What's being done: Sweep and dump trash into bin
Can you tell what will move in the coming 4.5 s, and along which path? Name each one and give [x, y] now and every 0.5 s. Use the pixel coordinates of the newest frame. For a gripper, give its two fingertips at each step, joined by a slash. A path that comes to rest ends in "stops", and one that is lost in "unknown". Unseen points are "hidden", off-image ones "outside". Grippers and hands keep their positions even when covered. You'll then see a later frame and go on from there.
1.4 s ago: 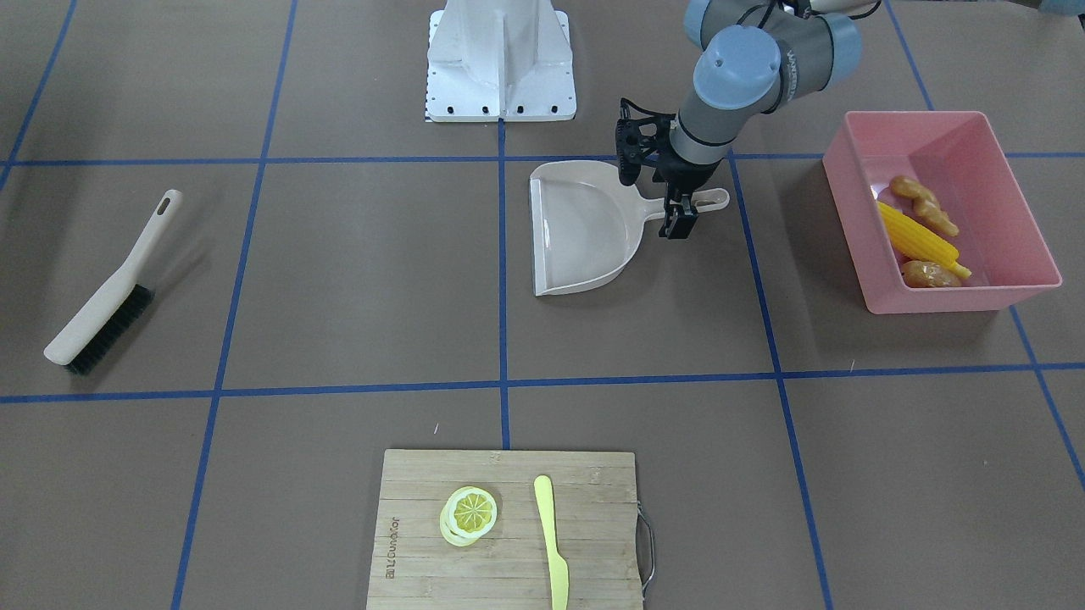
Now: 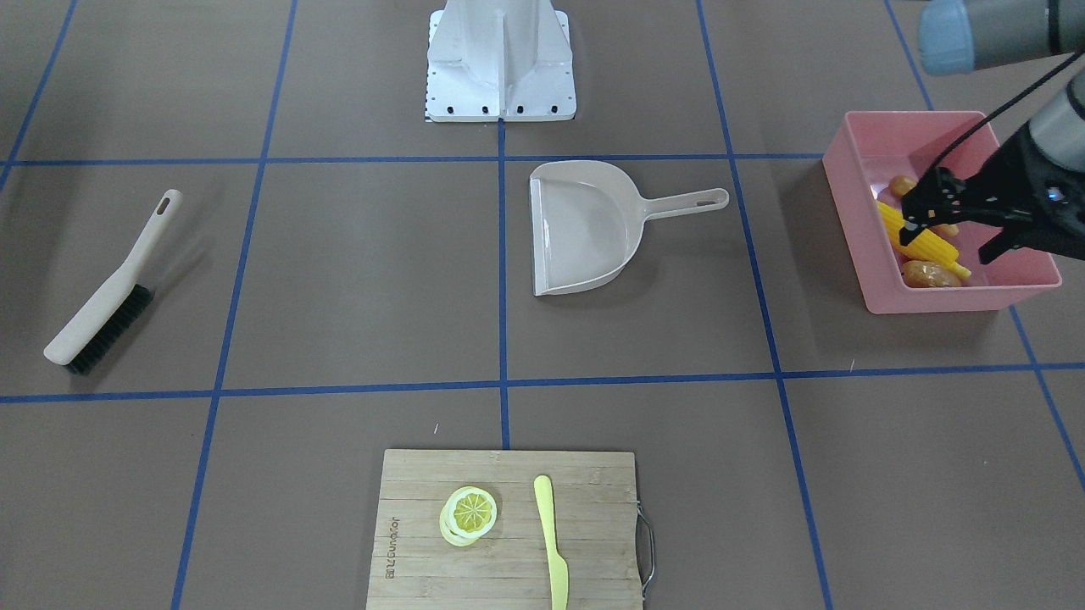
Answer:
robot's left gripper: [977, 258]/[904, 241] outside/[1045, 214] outside outside outside outside outside outside stops

